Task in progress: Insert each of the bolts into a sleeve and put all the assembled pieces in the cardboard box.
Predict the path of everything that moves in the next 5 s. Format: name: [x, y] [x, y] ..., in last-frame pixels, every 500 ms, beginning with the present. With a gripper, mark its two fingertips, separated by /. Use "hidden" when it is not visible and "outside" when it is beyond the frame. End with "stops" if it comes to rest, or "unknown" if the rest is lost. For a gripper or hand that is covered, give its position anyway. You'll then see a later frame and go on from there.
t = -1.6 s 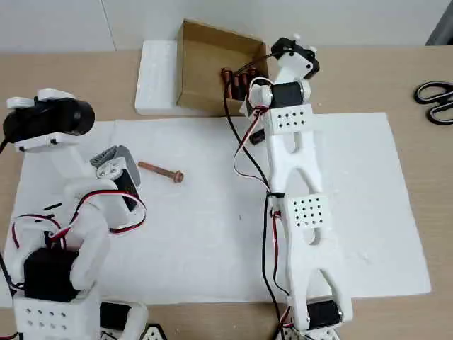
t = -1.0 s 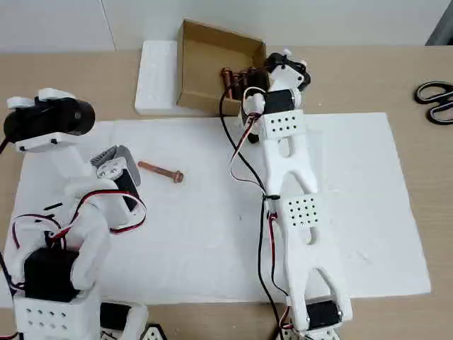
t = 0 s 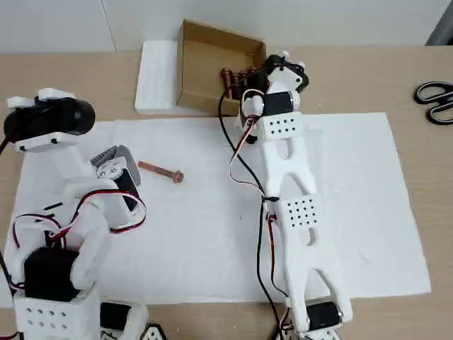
left gripper: [115, 147]/[121, 146] [114, 136]/[119, 135] [113, 127]/[118, 126] [123, 146]/[129, 146] [131, 167]/[138, 171] [132, 174]/[138, 184] [132, 176]/[134, 192] [133, 174]/[133, 195] [141, 167]/[141, 190] [155, 161]/[154, 184] [164, 162]/[161, 182]
right gripper: [251, 130]/[260, 140] [250, 112]/[259, 122] [251, 91]/[261, 99] [279, 63]/[291, 69] [311, 93]/[324, 100] [324, 138]/[337, 145] [327, 171]/[339, 177] [332, 194]/[345, 200] [338, 198]/[351, 205] stops

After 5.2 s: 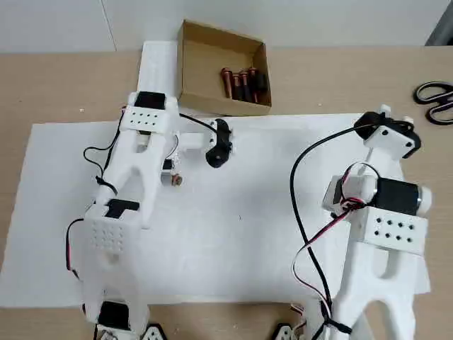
copper bolt: [159, 176] [159, 181] [159, 184] hidden [185, 73] [176, 93] [170, 138] [174, 168] [189, 182] [201, 186] [202, 186]
black sleeve: hidden hidden hidden hidden [304, 212] [293, 204] [272, 196] [248, 205] [231, 211] [230, 209] [231, 217]
left gripper: [167, 165]/[164, 183] [171, 178]/[169, 185] [171, 181]/[170, 188] [175, 134]/[175, 141] [183, 85]/[188, 93] [177, 83]/[187, 89] [165, 125]/[179, 126] [162, 151]/[176, 148] [173, 163]/[187, 159] [183, 167]/[199, 162] [183, 167]/[199, 162]
right gripper: [337, 197]/[350, 203] [337, 197]/[350, 203] [337, 197]/[350, 203] [334, 198]/[347, 205] [312, 207]/[326, 210] [285, 206]/[301, 205] [263, 200]/[279, 197] [240, 210]/[256, 204] [224, 219]/[239, 211] [223, 216]/[238, 209] [223, 223]/[239, 213]

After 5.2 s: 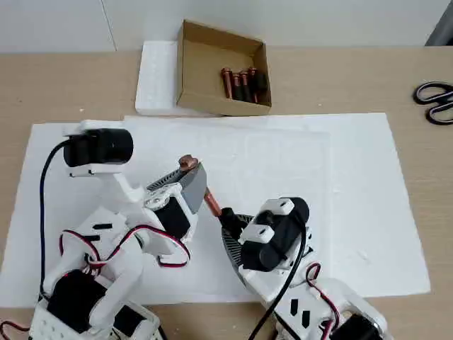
copper bolt: [202, 188] [210, 193] [214, 206] [218, 218] [223, 222] [227, 226] [228, 226] [240, 218] [262, 185] [267, 115] [252, 78]
black sleeve: [231, 220] [224, 227] [225, 227] [226, 227] [228, 224] [229, 222] hidden [241, 213] [261, 183] [266, 114] hidden
left gripper: [184, 168]/[200, 163] [196, 174]/[211, 169] [202, 188]/[217, 186] [207, 203]/[224, 202] [210, 204]/[231, 211] [208, 202]/[246, 217] [195, 183]/[234, 197] [159, 169]/[171, 171] [134, 167]/[141, 166] [133, 174]/[139, 173] [134, 182]/[141, 182]
right gripper: [223, 226]/[239, 215] [217, 232]/[232, 220] [218, 231]/[233, 217] [220, 230]/[234, 213] [222, 228]/[235, 212] [223, 226]/[238, 210] [221, 225]/[236, 212] [231, 219]/[246, 208] [253, 185]/[268, 179] [258, 116]/[273, 114] [244, 82]/[258, 80]

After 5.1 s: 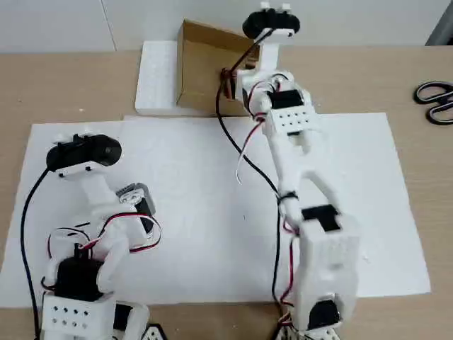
copper bolt: [248, 73] [220, 76] [220, 81] hidden hidden [221, 84] stops
black sleeve: hidden [219, 75] [219, 79] hidden hidden hidden [220, 84] stops
left gripper: [134, 184]/[141, 183] [135, 193]/[142, 192] [135, 193]/[142, 193] [135, 193]/[141, 192] [129, 198]/[135, 198] [126, 204]/[132, 204] [115, 207]/[120, 206] [109, 209]/[114, 208] [110, 210]/[115, 210] [110, 210]/[116, 209] [113, 212]/[119, 211]
right gripper: [241, 77]/[254, 75] [213, 78]/[226, 75] [213, 81]/[226, 78] [207, 77]/[227, 71] [207, 74]/[227, 70] [212, 75]/[233, 73] [224, 61]/[245, 58] [246, 43]/[267, 39] [298, 94]/[316, 92] [324, 173]/[337, 173] [318, 209]/[327, 210]

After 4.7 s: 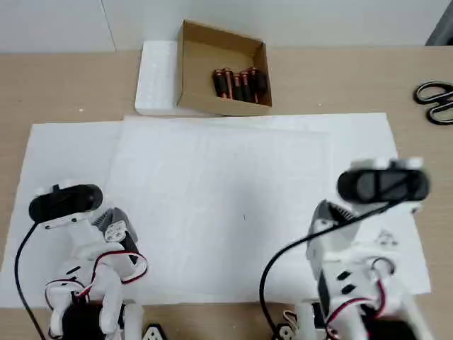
left gripper: [110, 209]/[116, 208] [115, 214]/[121, 214] [120, 220]/[125, 219] [122, 228]/[127, 227] [118, 228]/[124, 227] stops
right gripper: [323, 201]/[333, 202] [314, 215]/[322, 215] [305, 229]/[312, 229] [302, 240]/[309, 240] stops

